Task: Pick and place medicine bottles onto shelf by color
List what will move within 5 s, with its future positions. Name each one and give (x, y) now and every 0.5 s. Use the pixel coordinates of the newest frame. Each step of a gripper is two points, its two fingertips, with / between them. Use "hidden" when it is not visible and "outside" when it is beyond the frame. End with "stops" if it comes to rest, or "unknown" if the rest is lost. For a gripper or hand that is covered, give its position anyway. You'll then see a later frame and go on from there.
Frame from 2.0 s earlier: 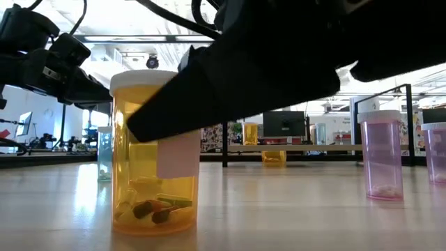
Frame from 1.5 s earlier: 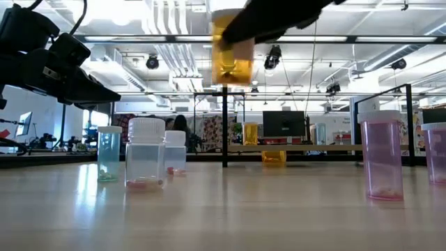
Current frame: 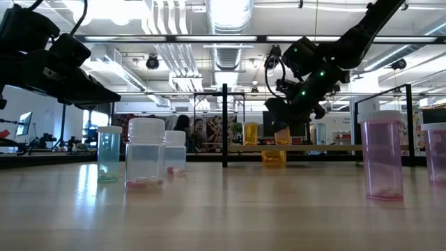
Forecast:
amber pill bottle with pink label: (282, 133) (285, 133) (285, 133) (285, 133) (285, 133) (285, 133) (285, 133) (285, 133) (290, 133) stops
pink pill bottle: (438, 153) (438, 153) (438, 153) (438, 153) (438, 153) (419, 144) (371, 121) (339, 110) (341, 130) (344, 133) (346, 133)
robot's right gripper: (274, 130)/(283, 129) (275, 124)/(287, 122) (293, 82)/(298, 85) (429, 74)/(404, 88) outside/(425, 128) outside/(428, 136) (401, 108)/(392, 111) (334, 103)/(337, 102) (337, 122)/(342, 122) (338, 128)/(344, 126) (335, 120)/(344, 117)

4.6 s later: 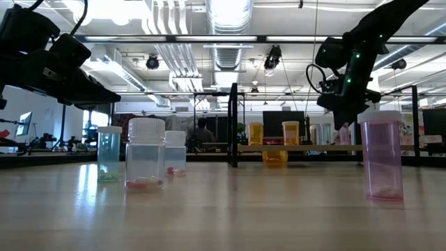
pink pill bottle: (382, 155) (382, 155) (382, 155) (382, 155) (382, 155) (380, 153) (362, 138) (295, 100) (270, 121) (264, 131) (264, 132)
robot's right gripper: (337, 128)/(344, 125) (333, 112)/(342, 110) (317, 70)/(322, 74) (362, 52)/(347, 67) (415, 111)/(375, 123) (391, 111)/(343, 123) (364, 110)/(346, 113) (276, 80)/(276, 81) (260, 113)/(264, 112) (256, 120)/(261, 119) (251, 109)/(258, 107)

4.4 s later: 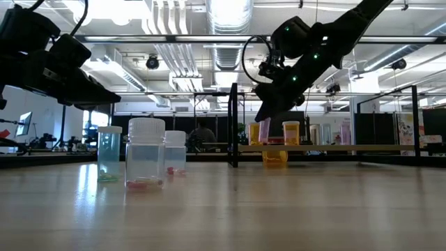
clear square bottle with white cap: (174, 153) (174, 153) (174, 153) (174, 153) (174, 153) (174, 153) (174, 153) (174, 153) (179, 153) (204, 146) (243, 134)
robot's left gripper: (116, 106)/(116, 106) (116, 106)/(116, 106) (116, 106)/(116, 106) (116, 106)/(116, 106) (119, 109)/(119, 109) (124, 16)/(124, 16) (164, 43)/(164, 43) (175, 95)/(168, 90) (176, 142)/(170, 140) (201, 136)/(201, 135) (279, 105)/(284, 100)
robot's right gripper: (257, 119)/(261, 118) (251, 115)/(258, 114) (260, 71)/(264, 76) (297, 94)/(291, 103) (323, 106)/(315, 111) (328, 124)/(326, 124) (319, 98)/(321, 98) (323, 75)/(323, 76) (326, 84)/(326, 84) (365, 49)/(361, 51) (415, 28)/(408, 31)

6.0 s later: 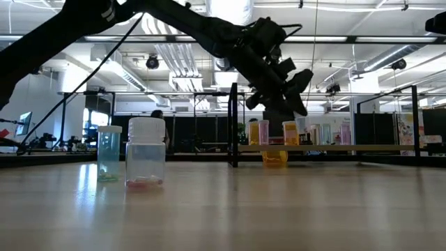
clear square bottle with white cap: (300, 123) (296, 130) stops
robot's left gripper: (295, 117)/(302, 115) (289, 125)/(296, 124) (287, 125)/(297, 124) (288, 117)/(300, 115) (307, 39)/(316, 29) (276, 48)/(287, 39) (272, 51)/(283, 44) (272, 51)/(283, 44) (276, 41)/(289, 31) stops
robot's right gripper: (439, 23)/(431, 26) (438, 23)/(430, 26) (438, 23)/(430, 27) (438, 23)/(430, 26) (439, 14)/(431, 19) outside outside outside outside outside outside

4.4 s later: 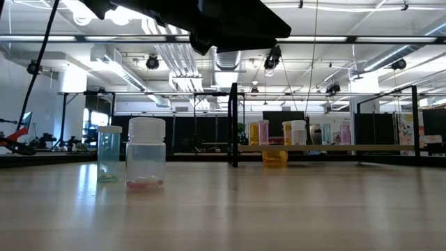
clear square bottle with white cap: (146, 154) (146, 154) (146, 154) (146, 154) (146, 154) (146, 154) (146, 154) (146, 154) (146, 154) (149, 154) (283, 89)
teal pill bottle: hidden hidden (346, 107) (353, 124) (357, 132) stops
robot's left gripper: (276, 43)/(288, 34) (276, 43)/(288, 34) (276, 43)/(288, 33) (276, 43)/(289, 33) (277, 43)/(289, 33) (277, 44)/(288, 34) (273, 52)/(283, 44) (199, 30)/(188, 18) (155, 113)/(137, 113) (163, 135)/(150, 137) (282, 70)/(284, 62)
robot's right gripper: outside outside (366, 87)/(360, 88) (350, 117)/(352, 116) (354, 126)/(357, 125) (347, 112)/(353, 111) (330, 72)/(335, 77) (355, 83)/(343, 94) (442, 95)/(403, 108) outside/(444, 79) outside

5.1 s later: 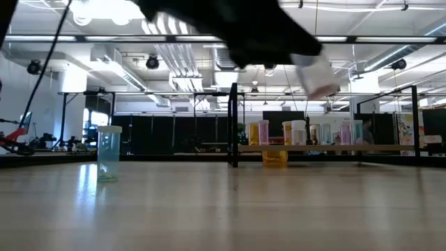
clear square bottle with white cap: (316, 73) (341, 89) (334, 118) (332, 125) (328, 127) (320, 132) stops
robot's left gripper: (315, 62)/(320, 56) (338, 83)/(345, 81) (331, 110)/(338, 110) (327, 119)/(336, 118) (324, 117)/(332, 117) (313, 124)/(321, 124) (317, 120)/(330, 118) (320, 107)/(332, 104) (308, 51)/(319, 48) (254, 49)/(268, 42) (239, 55)/(251, 44)
robot's right gripper: outside outside outside outside outside outside outside outside (379, 140)/(378, 140) (338, 130)/(338, 130) (324, 120)/(324, 120)

